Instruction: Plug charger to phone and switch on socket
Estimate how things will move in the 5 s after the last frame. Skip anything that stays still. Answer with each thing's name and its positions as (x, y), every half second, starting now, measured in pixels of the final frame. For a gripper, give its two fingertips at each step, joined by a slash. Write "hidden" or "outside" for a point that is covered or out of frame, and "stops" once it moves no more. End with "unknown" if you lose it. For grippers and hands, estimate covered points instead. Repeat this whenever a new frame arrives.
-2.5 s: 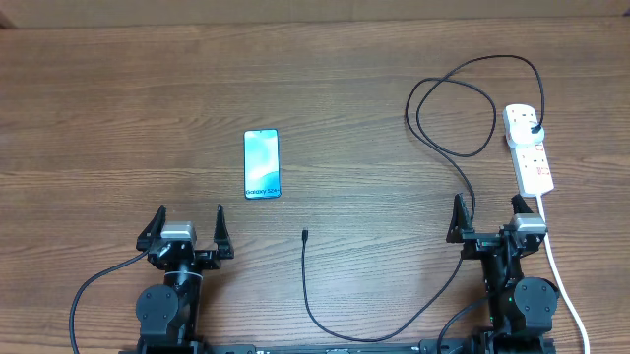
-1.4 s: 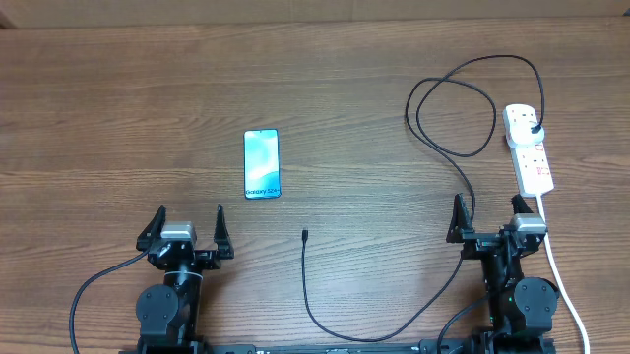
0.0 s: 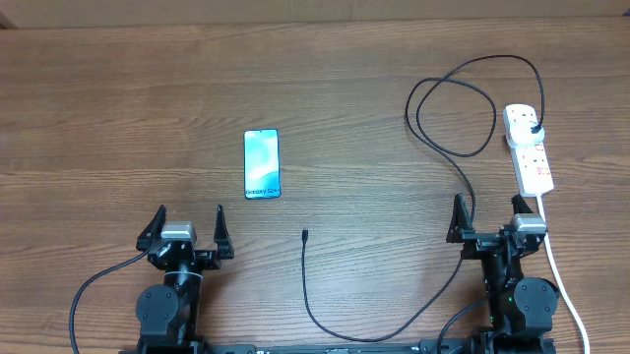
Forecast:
robot's left gripper: (166, 208)/(219, 207) (166, 208)/(219, 207) (166, 208)/(220, 207) (171, 220)/(224, 221) (162, 206)/(221, 212) (180, 167)/(234, 167) (225, 181)/(225, 181) (224, 174)/(264, 170) (228, 169)/(272, 162) (235, 163)/(278, 160) (235, 160)/(278, 158)

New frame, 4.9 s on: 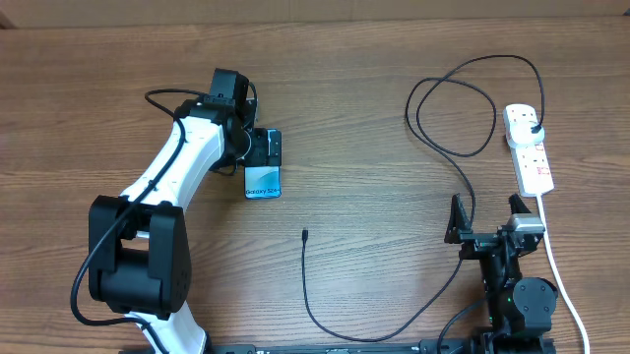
blue-screen smartphone: (262, 163) (262, 163) (259, 164) (256, 164) (260, 174) (266, 186) stops
robot's left gripper: (235, 160)/(278, 158) (237, 162)/(281, 159) (235, 164)/(279, 159) (238, 175)/(276, 170) (242, 190)/(278, 186) (249, 200)/(291, 199) (247, 193)/(290, 189) (248, 181)/(290, 178) stops

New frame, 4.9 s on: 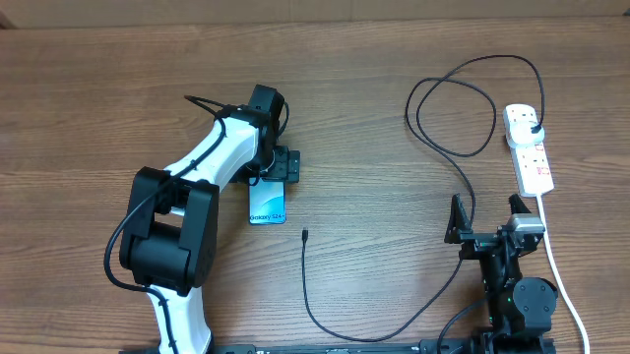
robot's left gripper: (248, 178)/(290, 178) (253, 181)/(295, 182) (250, 194)/(294, 194) stops

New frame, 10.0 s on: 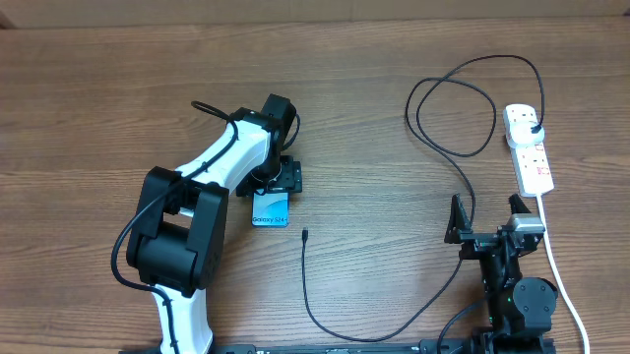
blue-screen smartphone: (271, 192) (271, 192) (271, 192) (271, 192) (271, 192) (271, 193) (272, 189) (282, 182) (302, 180) (310, 179) (311, 179)
robot's left gripper: (252, 194)/(289, 191) (254, 194)/(287, 191) (255, 194)/(287, 191) (255, 193)/(287, 191) (255, 193)/(287, 191) (254, 194)/(288, 192) (253, 201)/(286, 198) (280, 181)/(312, 175) (296, 185)/(325, 176) stops
robot's right gripper: (457, 197)/(511, 196) (457, 197)/(511, 196) (457, 197)/(511, 196) (457, 197)/(511, 196) (457, 197)/(511, 196) (457, 197)/(511, 196) (457, 197)/(511, 196) (457, 197)/(511, 196) (457, 197)/(511, 196) (457, 197)/(510, 196) (443, 204)/(491, 198)

